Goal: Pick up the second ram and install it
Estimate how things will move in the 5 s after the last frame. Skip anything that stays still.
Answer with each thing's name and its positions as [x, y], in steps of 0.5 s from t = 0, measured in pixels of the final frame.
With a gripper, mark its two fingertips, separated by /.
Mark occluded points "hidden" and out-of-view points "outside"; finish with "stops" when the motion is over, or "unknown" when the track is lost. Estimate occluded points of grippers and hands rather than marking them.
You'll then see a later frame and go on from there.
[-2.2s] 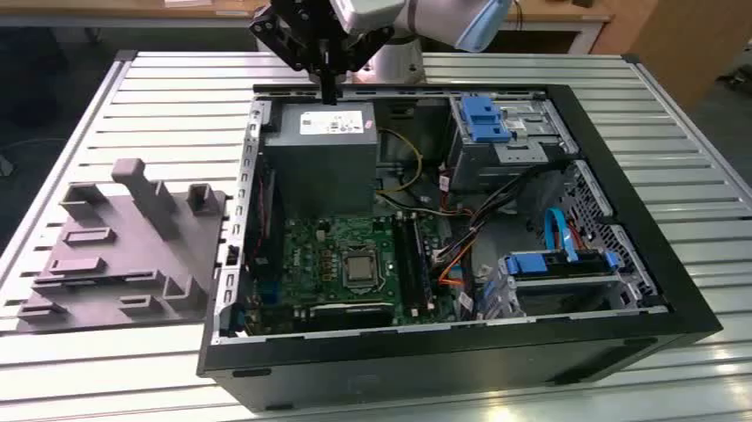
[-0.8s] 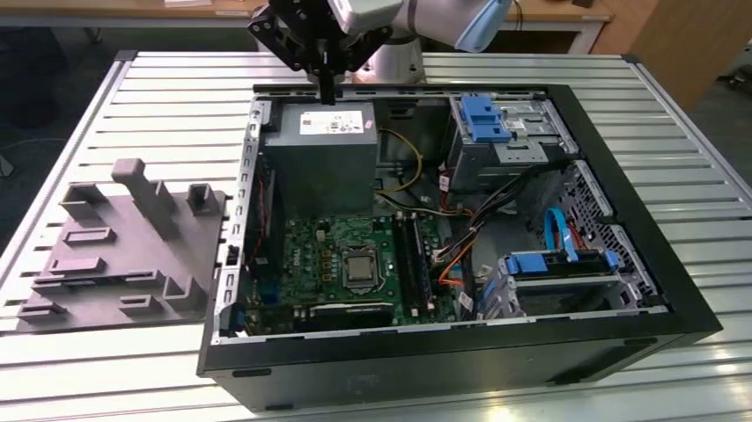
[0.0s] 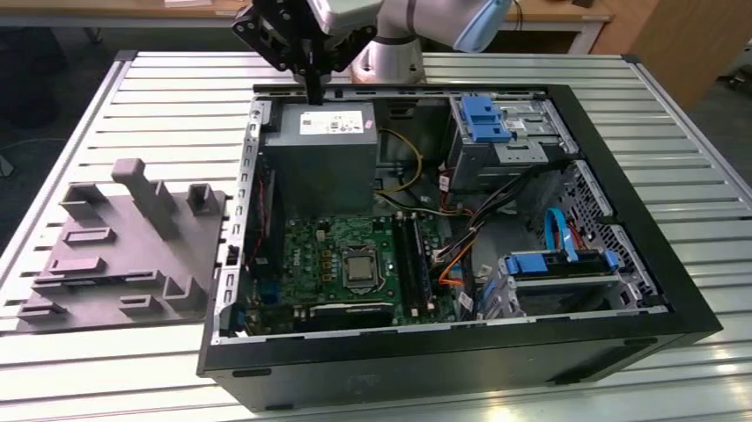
gripper: [317, 110]/[317, 110] [309, 111]/[309, 111] [303, 111]/[303, 111] [296, 111]/[296, 111] [288, 112]/[288, 112] [280, 112]/[279, 112] [270, 112]/[270, 112] [260, 113]/[260, 113] [251, 113]/[251, 113] [242, 114]/[241, 114] [232, 114]/[232, 114]

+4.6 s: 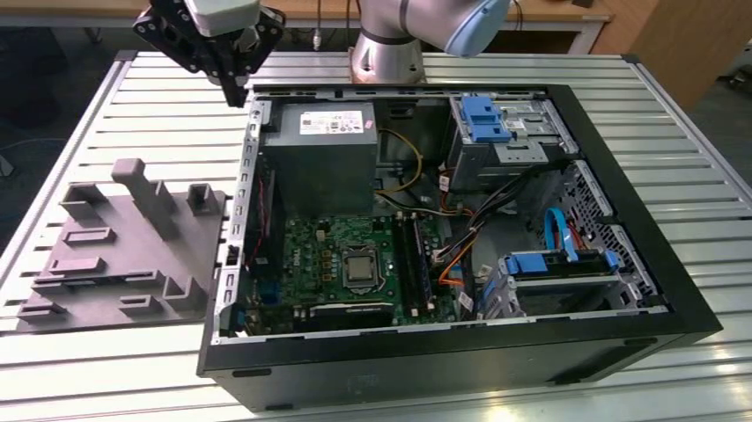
gripper: [240, 114]/[239, 114] [230, 114]/[230, 114] [221, 115]/[221, 115] [210, 115]/[210, 115] [198, 116]/[198, 116] [187, 116]/[186, 116] [175, 117]/[174, 117] [162, 117]/[162, 117] [149, 118]/[149, 118] [137, 119]/[137, 119] [126, 119]/[126, 119]

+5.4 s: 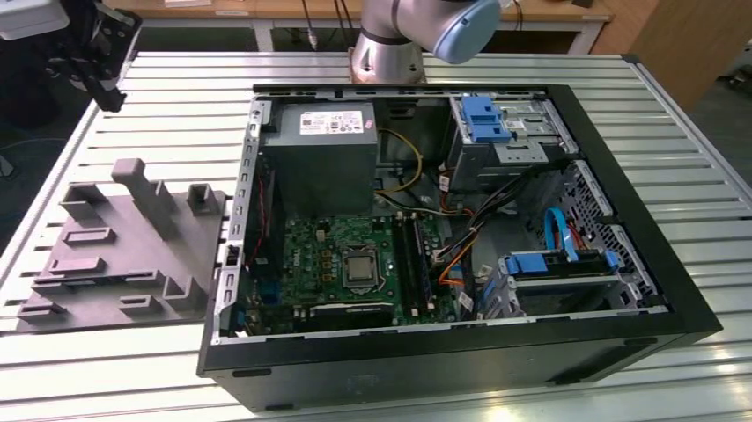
gripper: [119, 120]/[119, 120] [112, 123]/[112, 123] [104, 125]/[104, 125] [97, 128]/[96, 128] [90, 131]/[90, 131] [85, 136]/[85, 136] [81, 142]/[80, 142] [77, 148]/[76, 148] [73, 155]/[72, 155] [69, 162]/[69, 162] [65, 168]/[65, 168]

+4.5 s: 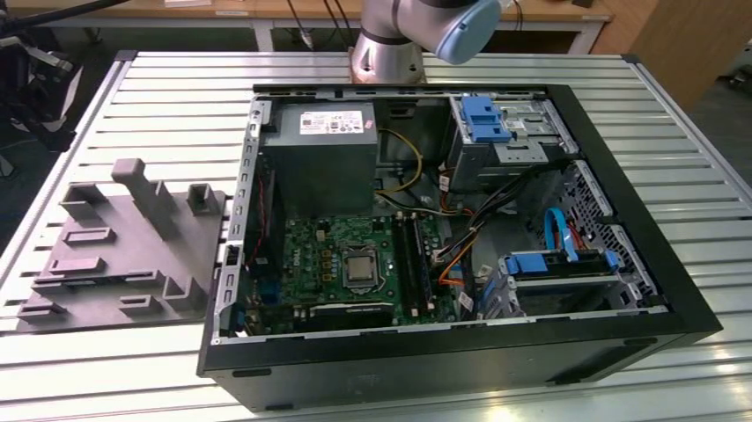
gripper: [69, 162]/[69, 162] [65, 168]/[65, 168] [62, 173]/[61, 173] [59, 177]/[59, 177] [56, 181]/[56, 181] [55, 182]/[55, 182] [55, 182]/[55, 182] [54, 184]/[54, 184] [52, 189]/[52, 189] [51, 194]/[50, 194] [49, 201]/[49, 201]

